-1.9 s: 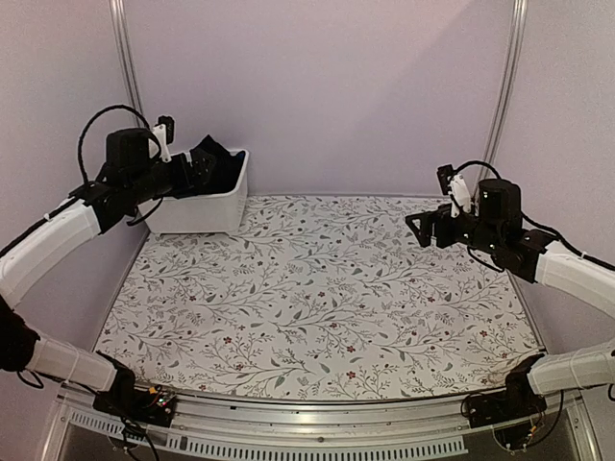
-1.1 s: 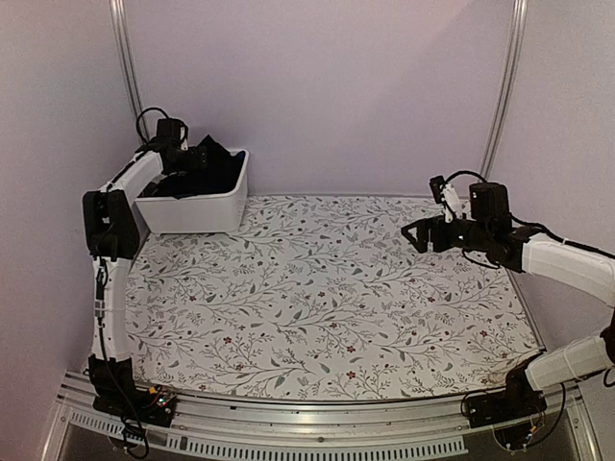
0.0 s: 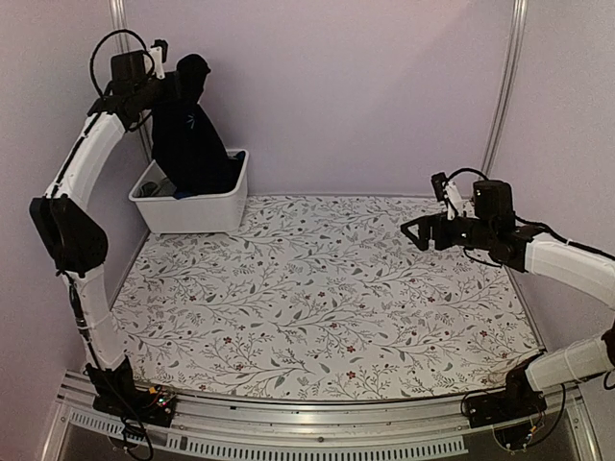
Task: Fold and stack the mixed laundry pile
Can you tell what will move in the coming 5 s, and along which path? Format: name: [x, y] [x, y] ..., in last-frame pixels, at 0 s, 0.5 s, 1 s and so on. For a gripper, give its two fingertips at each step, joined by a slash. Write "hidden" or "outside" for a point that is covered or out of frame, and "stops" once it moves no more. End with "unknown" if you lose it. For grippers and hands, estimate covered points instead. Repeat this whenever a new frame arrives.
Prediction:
black t-shirt: [193, 139] [217, 106] [265, 155] [300, 224] [330, 275] [332, 278] [332, 278] [336, 287] [341, 297] [343, 300] [345, 293]
robot's left gripper: [181, 82]/[181, 82] [223, 35]/[224, 35] [229, 30]/[230, 29] [289, 100]/[290, 100] [339, 217]/[366, 242] [272, 237]/[297, 246] [263, 244]/[289, 250] [252, 241]/[273, 244] [239, 256]/[260, 257] [236, 260]/[263, 261] [238, 259]/[247, 259]
robot's right gripper: [402, 228]/[428, 221] [406, 221]/[432, 214] [408, 218]/[434, 211] [416, 217]/[440, 214] [434, 223]/[457, 228] [386, 257]/[404, 255] [365, 288]/[382, 285] [392, 230]/[393, 230] [379, 355]/[380, 354] [375, 327]/[391, 323] [381, 315]/[403, 316]

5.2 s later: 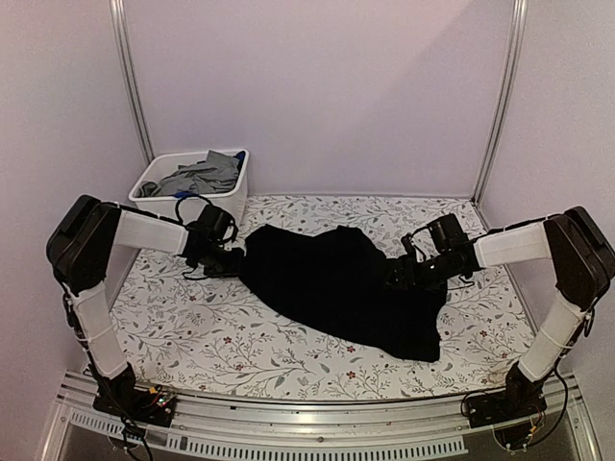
robot's right gripper: [384, 284]/[404, 288] [388, 266]/[406, 267] [384, 263]/[388, 264] [381, 296]/[388, 296] [387, 256]/[401, 256] [379, 266]/[385, 266] [375, 273]/[377, 273] [381, 263]/[383, 262] [382, 267]/[391, 266] [384, 265]/[388, 265] [363, 283]/[364, 282]

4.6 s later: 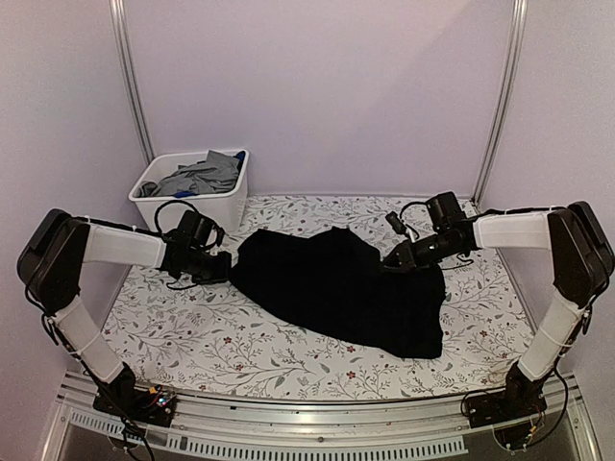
black t-shirt: [343, 290] [342, 292] [341, 300] [341, 305] [341, 305] [339, 305] [352, 278] [372, 239] [374, 187] [352, 168] [358, 165]
robot's left gripper: [231, 275]/[231, 275] [231, 275]/[231, 275] [231, 275]/[231, 275] [231, 275]/[231, 275] [230, 279]/[230, 279] [228, 282]/[228, 282] [232, 239]/[232, 239] [234, 140]/[234, 140] [270, 134]/[270, 134] [258, 87]/[258, 87] [270, 100]/[270, 100]
robot's right gripper: [379, 269]/[381, 269] [356, 293]/[357, 293] [340, 381]/[343, 370] [357, 365]/[366, 353] [385, 377]/[402, 376] [375, 367]/[376, 368] [435, 247]/[435, 247] [488, 109]/[489, 109] [459, 103]/[459, 103] [455, 78]/[455, 78] [477, 64]/[477, 64]

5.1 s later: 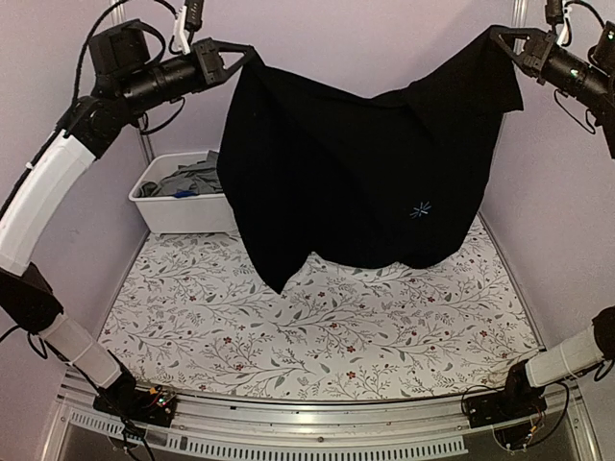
black t-shirt: [363, 161] [351, 204] [374, 133] [358, 189] [358, 224] [354, 255] [353, 262] [352, 266] [351, 270] [350, 276] [348, 282]
robot's left gripper: [253, 52]/[253, 52] [274, 59]/[274, 59] [263, 41]/[264, 41] [272, 150]/[272, 150] [272, 221]/[273, 221] [236, 265]/[256, 266] [233, 284]/[255, 279] [245, 279]/[270, 270] [255, 296]/[260, 294] [218, 319]/[222, 318] [197, 296]/[222, 289]
robot's right gripper: [490, 33]/[491, 34] [471, 39]/[471, 40] [474, 18]/[474, 18] [448, 131]/[449, 131] [455, 223]/[455, 223] [457, 249]/[472, 266] [411, 257]/[424, 266] [396, 285]/[409, 290] [399, 297]/[412, 302] [405, 316]/[420, 325] [414, 317]/[433, 326]

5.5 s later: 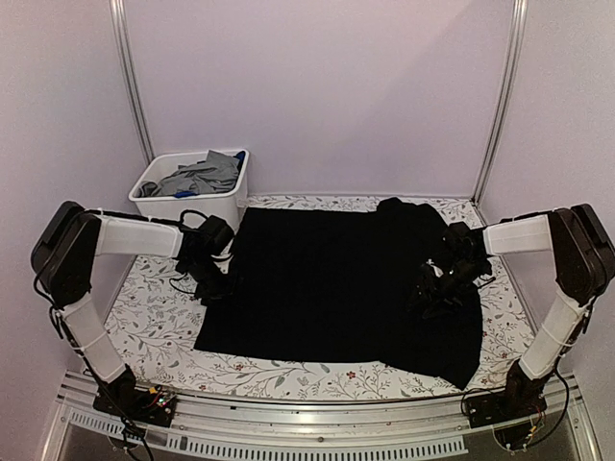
black t-shirt: [346, 288] [344, 305] [344, 305] [346, 290] [348, 278] [348, 278] [348, 278] [348, 278] [349, 274] [350, 262] [349, 262]
robot's left gripper: [226, 308]/[246, 306] [214, 328]/[236, 327] [231, 286]/[253, 284] [235, 269]/[254, 265] [242, 254]/[263, 248] [219, 278]/[242, 270] [210, 304]/[235, 293] [220, 291]/[243, 282] [233, 273]/[249, 269] [240, 255]/[259, 250] [221, 279]/[242, 270]
robot's right gripper: [408, 311]/[425, 320] [413, 327]/[431, 338] [435, 274]/[449, 282] [445, 253]/[459, 261] [441, 219]/[456, 228] [452, 277]/[468, 291] [456, 319]/[476, 333] [447, 316]/[467, 331] [441, 296]/[460, 309] [435, 264]/[454, 276] [456, 309]/[473, 323]

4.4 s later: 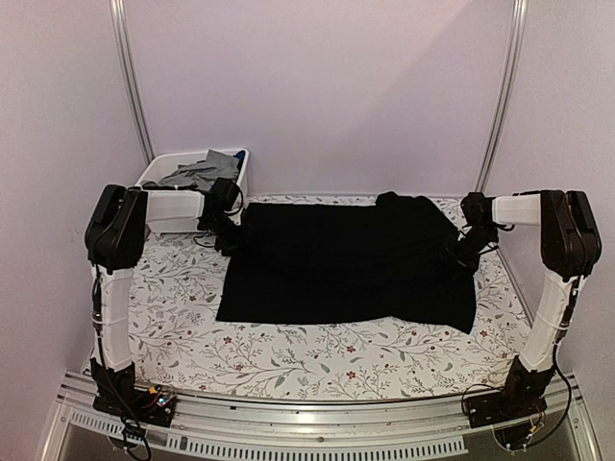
black t-shirt: [350, 262] [349, 262] [349, 262] [349, 262] [349, 262] [349, 263] [348, 268] [344, 280] [346, 275] [346, 265] [346, 262]
robot's left gripper: [241, 255]/[257, 251] [223, 272]/[244, 263] [219, 291]/[240, 280] [212, 302]/[233, 291] [208, 324]/[222, 316] [218, 323]/[224, 320] [213, 323]/[214, 323] [194, 339]/[194, 338] [198, 306]/[198, 306] [205, 282]/[205, 282] [215, 273]/[216, 273]
robot's right gripper: [436, 267]/[453, 278] [453, 294]/[470, 308] [464, 320]/[477, 333] [470, 323]/[471, 323] [472, 321]/[473, 321] [473, 321]/[473, 322] [473, 322]/[474, 323] [478, 336]/[478, 337] [476, 315]/[477, 315] [475, 283]/[476, 284] [467, 273]/[467, 274]

